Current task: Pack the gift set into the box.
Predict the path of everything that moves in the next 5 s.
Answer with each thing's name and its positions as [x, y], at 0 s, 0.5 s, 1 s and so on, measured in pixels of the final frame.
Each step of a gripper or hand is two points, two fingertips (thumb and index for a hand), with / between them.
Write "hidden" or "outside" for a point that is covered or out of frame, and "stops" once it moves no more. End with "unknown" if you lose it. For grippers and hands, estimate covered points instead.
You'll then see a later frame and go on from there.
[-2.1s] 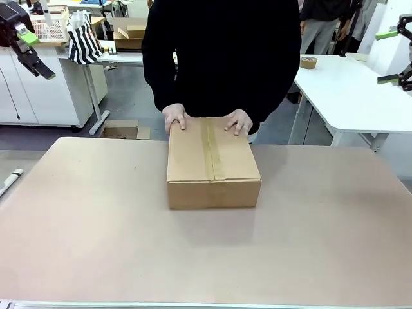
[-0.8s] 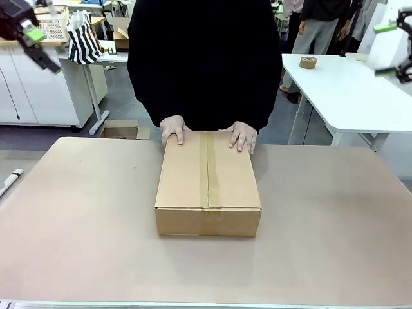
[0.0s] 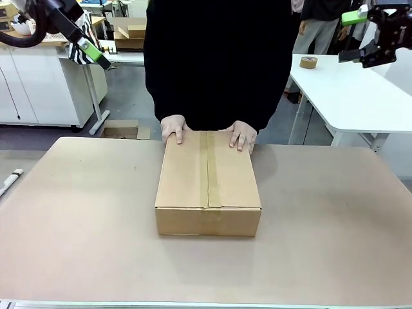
hand on the left: [179, 142]/[164, 144] [177, 142]/[164, 142] [177, 142]/[164, 142] [176, 142]/[164, 142] [176, 142]/[164, 142] [176, 142]/[164, 142] [177, 142]/[164, 142] [176, 142]/[164, 143] [177, 142]/[164, 143] [193, 130]/[178, 133] [210, 117]/[192, 123]
hand on the right: [223, 131]/[231, 146] [223, 131]/[231, 145] [223, 131]/[231, 145] [223, 131]/[231, 145] [223, 131]/[230, 146] [223, 131]/[231, 146] [223, 131]/[232, 146] [223, 131]/[230, 146] [223, 131]/[231, 146] [227, 127]/[237, 140] [231, 123]/[242, 134]
robot's left gripper: [100, 60]/[111, 68] [131, 65]/[128, 53] [125, 67]/[114, 55] [149, 88]/[156, 72] [144, 157]/[158, 135] [154, 150]/[160, 128] [180, 156]/[179, 135] [183, 183]/[187, 161] stops
robot's right gripper: [336, 58]/[339, 22] [294, 66]/[309, 49] [278, 96]/[297, 94] [246, 129]/[263, 138] [232, 155]/[241, 167] [234, 150]/[242, 168] [233, 158]/[239, 179] [227, 164]/[231, 183] stops

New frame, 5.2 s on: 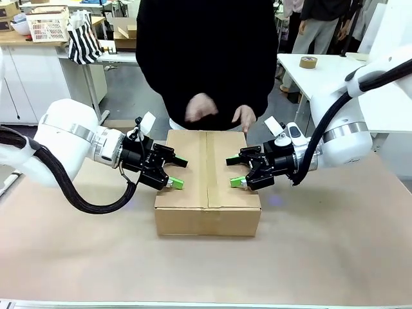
brown tape roll: [308, 62] [309, 63] [309, 63] [282, 56] [252, 52] [243, 66] [234, 79] [223, 91] [210, 98] [214, 112] [207, 117]
hand on the left: [216, 112]/[198, 119] [241, 104]/[229, 111] [266, 97]/[260, 103] [258, 67]/[258, 78] [244, 41]/[248, 56] [237, 49]/[239, 61] [229, 58]/[229, 67] [221, 67]/[219, 74] [212, 79]/[207, 84] [218, 84]/[215, 91] [206, 194]/[210, 203]
hand on the right: [233, 121]/[245, 131] [266, 95]/[275, 99] [299, 69]/[306, 67] [285, 47]/[290, 50] [263, 32]/[265, 42] [251, 45]/[254, 56] [238, 57]/[243, 70] [225, 69]/[231, 83] [212, 75]/[220, 92] [221, 89]/[223, 105] [206, 101]/[218, 115]

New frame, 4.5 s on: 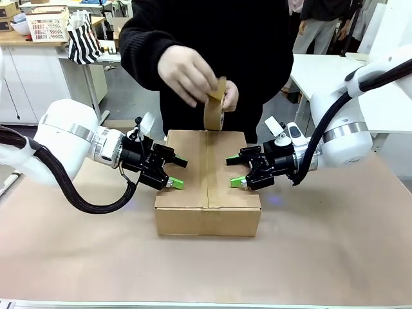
brown tape roll: [214, 112] [207, 117] [209, 124] [208, 124] [208, 120] [207, 115] [208, 117] [211, 120] [213, 124] [261, 136] [260, 122]
hand on the left: [218, 84]/[215, 91] [206, 194]/[210, 203] [211, 225]/[209, 232] [212, 212]/[208, 217] [211, 171]/[209, 179] [209, 129]/[210, 140] [208, 124]/[211, 134] [207, 128]/[213, 137] [206, 132]/[214, 140] [207, 133]/[215, 142] outside
hand on the right: [221, 89]/[223, 105] [206, 101]/[218, 115] [206, 113]/[220, 124] [206, 114]/[219, 124] [205, 112]/[217, 121] [205, 109]/[215, 118] [205, 111]/[215, 119] [205, 113]/[216, 122] [205, 116]/[217, 125] [254, 135]/[265, 140] [256, 122]/[262, 127]

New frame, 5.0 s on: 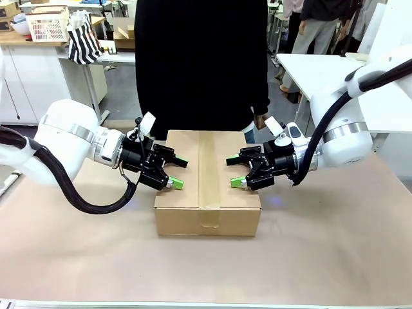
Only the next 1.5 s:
brown tape roll: [260, 122] [264, 133] hidden hidden
hand on the right: [256, 122]/[262, 127] [261, 132]/[266, 138] outside [270, 143]/[276, 145]
robot's left gripper: [183, 186]/[188, 164] [183, 186]/[188, 164] [183, 186]/[188, 164] [167, 166]/[173, 154]
robot's right gripper: [226, 164]/[230, 183] [226, 164]/[230, 183] [226, 164]/[230, 183] [243, 159]/[249, 171]

